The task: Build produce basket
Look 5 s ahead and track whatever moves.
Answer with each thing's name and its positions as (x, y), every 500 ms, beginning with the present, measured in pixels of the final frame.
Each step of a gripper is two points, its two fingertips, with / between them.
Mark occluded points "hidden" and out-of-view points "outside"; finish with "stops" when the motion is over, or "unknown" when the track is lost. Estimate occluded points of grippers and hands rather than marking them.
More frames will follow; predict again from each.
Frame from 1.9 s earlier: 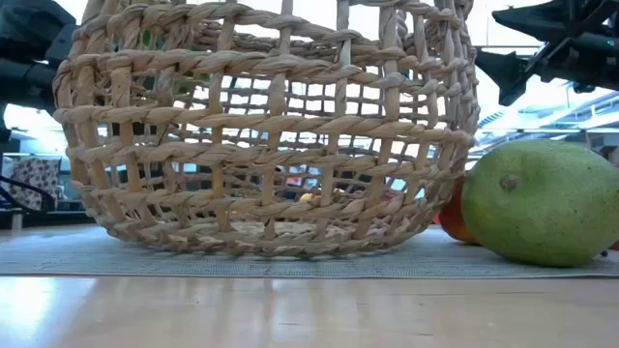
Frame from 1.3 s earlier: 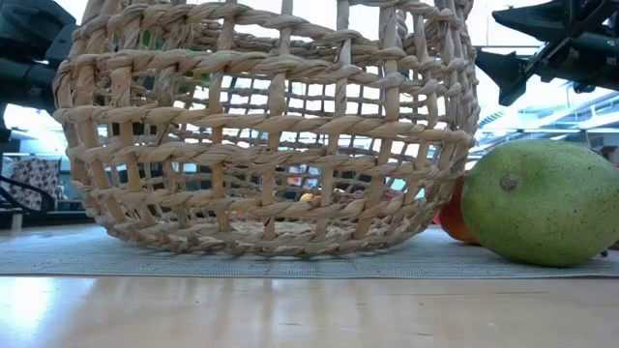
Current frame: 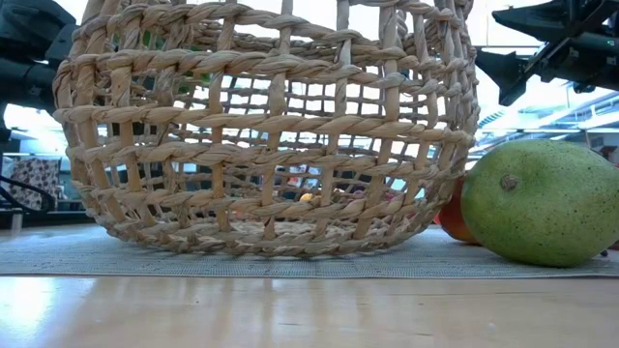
robot's left gripper: (179, 126)/(170, 88) (181, 121)/(171, 80) (184, 107)/(176, 64) (184, 109)/(177, 61) (204, 101)/(217, 62) (247, 142)/(271, 126) (273, 164)/(296, 158) (251, 174)/(276, 176) (243, 185)/(269, 187) (236, 210)/(262, 215) (238, 211)/(256, 216)

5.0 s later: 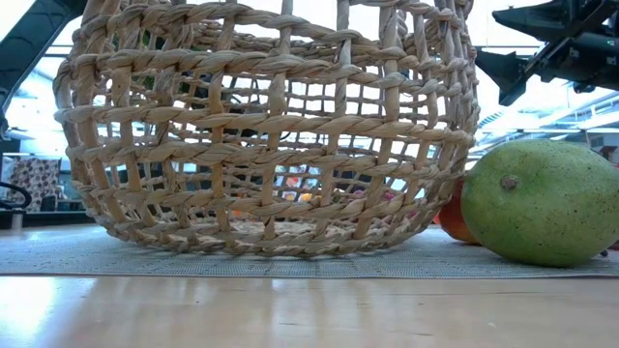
orange bell pepper: (248, 207) (253, 199) (291, 86) (317, 5) hidden hidden hidden hidden hidden hidden hidden
robot's left gripper: (238, 211)/(256, 216) (251, 191)/(266, 191) (291, 94)/(302, 79) (329, 13)/outside outside outside outside outside outside outside outside

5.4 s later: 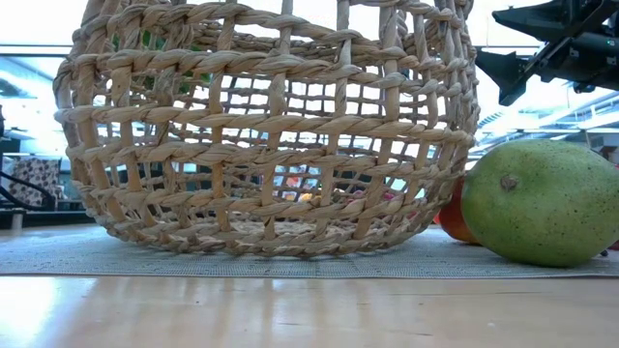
orange bell pepper: hidden hidden hidden (333, 59) (310, 127) (293, 166) (283, 189) stops
robot's left gripper: outside outside outside (357, 57)/(323, 83) (331, 119)/(293, 135) (311, 168)/(260, 182) (325, 79)/(283, 79) outside (342, 80)/(349, 64) (315, 143)/(320, 138) (335, 176)/(343, 169)

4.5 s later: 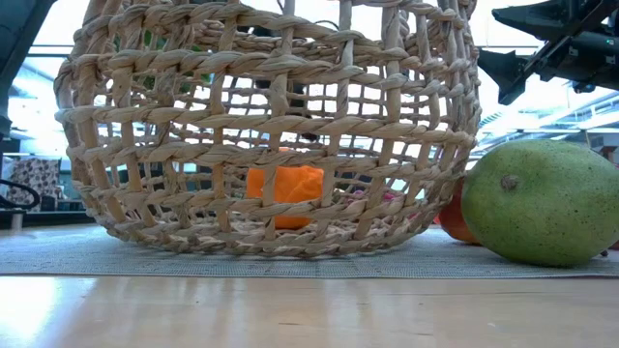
robot's left gripper: (315, 143)/(320, 138) (335, 176)/(343, 169) (328, 199)/(336, 195) (320, 206)/(328, 203) (316, 203)/(322, 201) (327, 150)/(334, 145) (352, 19)/(354, 5) outside outside outside outside

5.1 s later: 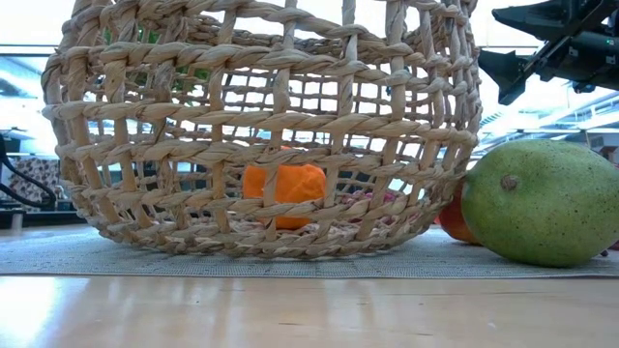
woven wicker basket: (262, 124) (262, 124) (262, 124) (260, 124) (257, 124) (253, 123) (250, 123) stops
orange bell pepper: (283, 189) (283, 189) (283, 189) (282, 189) (281, 189) (279, 189) (268, 189) (253, 189) stops
yellow bell pepper: hidden hidden hidden hidden (272, 88) (206, 150) (165, 187) stops
robot's left gripper: outside outside outside (341, 10)/outside (290, 82)/(277, 47) (263, 101)/(246, 57) (302, 30)/outside outside outside outside (185, 20)/outside

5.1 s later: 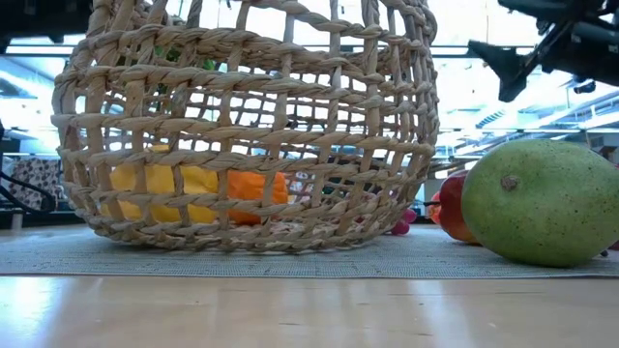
green mango: (543, 202) (543, 202) (543, 202) (543, 202) (543, 202) (543, 202) (543, 202) (543, 202) (543, 202) (543, 202) (558, 198)
robot's left gripper: (183, 27)/outside (177, 55)/(159, 8) (169, 70)/(155, 28) (169, 77)/(157, 35) stops
robot's right gripper: (493, 0)/(467, 43) outside/(475, 20) (460, 32)/(457, 64) (515, 81)/(499, 108) (601, 27)/(552, 71) outside/(545, 62) (592, 69)/(514, 99) (597, 80)/(516, 93) outside/(533, 102) (566, 66)/(464, 97) (589, 160)/(477, 167)

